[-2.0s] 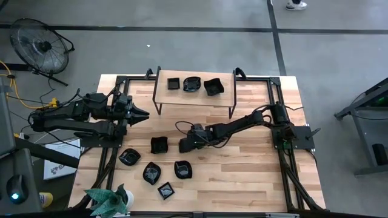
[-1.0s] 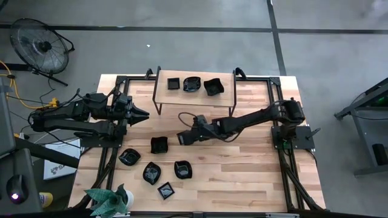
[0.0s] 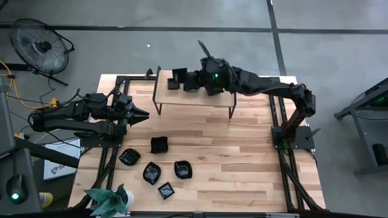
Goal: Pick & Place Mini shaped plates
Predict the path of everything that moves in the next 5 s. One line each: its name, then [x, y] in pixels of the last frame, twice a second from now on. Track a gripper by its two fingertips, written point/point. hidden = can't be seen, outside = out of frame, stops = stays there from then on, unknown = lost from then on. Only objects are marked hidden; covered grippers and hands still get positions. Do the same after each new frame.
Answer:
small black square dish: [179, 75] [170, 74] [170, 82] [173, 79] [172, 79] [170, 81] [171, 82] stops
robot's right gripper: [185, 76]/[185, 76] [175, 73]/[175, 73] [174, 81]/[174, 81] [178, 78]/[178, 78] [176, 80]/[176, 80] [175, 81]/[175, 81] [177, 81]/[177, 81] [177, 82]/[177, 82] [177, 82]/[178, 82] [176, 81]/[178, 82] [174, 78]/[176, 78]

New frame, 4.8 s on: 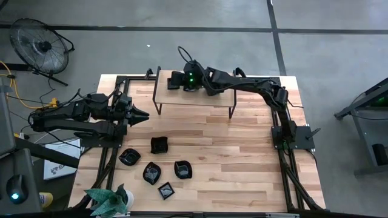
robot's right gripper: [175, 79]/[178, 79] [173, 75]/[175, 75] [172, 77]/[174, 76] [176, 87]/[178, 85] [189, 100]/[191, 97] [201, 124]/[202, 121] [199, 143]/[201, 140] [198, 156]/[201, 152] [194, 173]/[200, 170] [189, 175]/[195, 174] [190, 176]/[196, 176]

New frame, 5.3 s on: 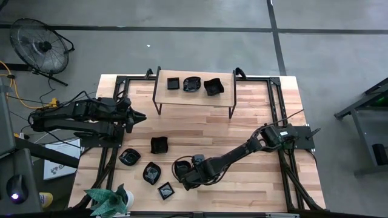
black leaf-shaped dish: [183, 170] [183, 170] [182, 169] [179, 162] [176, 143] [175, 128] [174, 125] [176, 125] [178, 125] [177, 115] [178, 97]
robot's left gripper: [146, 115]/[146, 117] [146, 116]/[146, 118] [146, 116]/[146, 118] [146, 116]/[146, 118] [146, 118]/[146, 120] [146, 120]/[147, 122] [149, 124]/[149, 126] [154, 125]/[155, 127] [152, 125]/[152, 129] [159, 120]/[160, 128] [165, 104]/[168, 108]
robot's right gripper: [190, 176]/[196, 175] [191, 175]/[194, 175] [191, 174]/[191, 174] [189, 167]/[189, 167] [186, 147]/[186, 147] [188, 129]/[188, 129] [187, 123]/[187, 123] [189, 125]/[189, 125] [191, 123]/[191, 123] [188, 116]/[188, 116] [191, 97]/[191, 97]

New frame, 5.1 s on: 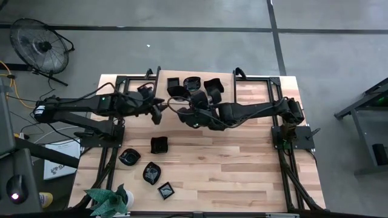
black leaf-shaped dish: [179, 93] [175, 90] [174, 90] [173, 90] [173, 89] [172, 89] [172, 88] [172, 85] [179, 80] [185, 77] [189, 77]
robot's left gripper: [165, 100]/[168, 105] [165, 88]/[169, 92] [165, 86]/[169, 89] [164, 85]/[168, 87] [166, 86]/[166, 87] [166, 86]/[166, 86] [166, 87]/[166, 87] [166, 83]/[166, 83] [172, 81]/[172, 81] [177, 76]/[177, 76] [184, 82]/[184, 82]
robot's right gripper: [191, 95]/[191, 95] [188, 90]/[188, 90] [186, 91]/[186, 91] [186, 90]/[186, 90] [186, 90]/[186, 90] [184, 92]/[184, 92] [178, 96]/[184, 91] [196, 93]/[204, 87] [222, 85]/[230, 80] [234, 82]/[242, 77] [240, 79]/[249, 74]

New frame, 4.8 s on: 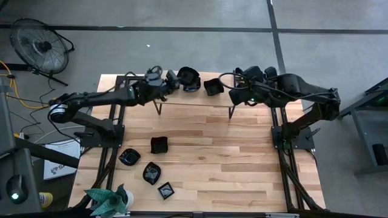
black leaf-shaped dish: [188, 76] [191, 78] [194, 79] [191, 79] [191, 81] [190, 81] [191, 81] stops
robot's left gripper: [181, 80]/[181, 80] [186, 86]/[186, 86] [189, 84]/[189, 84] [188, 86]/[188, 86] [188, 89]/[188, 89] [187, 88]/[187, 88] [187, 88]/[187, 88] [188, 88]/[188, 88] stops

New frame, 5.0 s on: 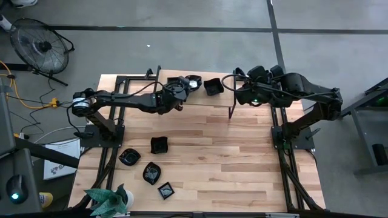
robot's left gripper: [190, 88]/[190, 86] [188, 87]/[189, 85] [189, 89]/[190, 87] [190, 82]/[192, 81] [181, 92]/[182, 92] [165, 110]/[167, 111] [152, 127]/[154, 127] [148, 137]/[151, 137] [149, 141]/[153, 141] [149, 143]/[155, 144] [152, 145]/[155, 146]
robot's right gripper: [245, 80]/[253, 74] [246, 79]/[255, 74] [246, 79]/[255, 74] [246, 80]/[254, 74] [245, 81]/[253, 76] [244, 84]/[252, 79] [239, 97]/[247, 93] [233, 108]/[241, 103] stops

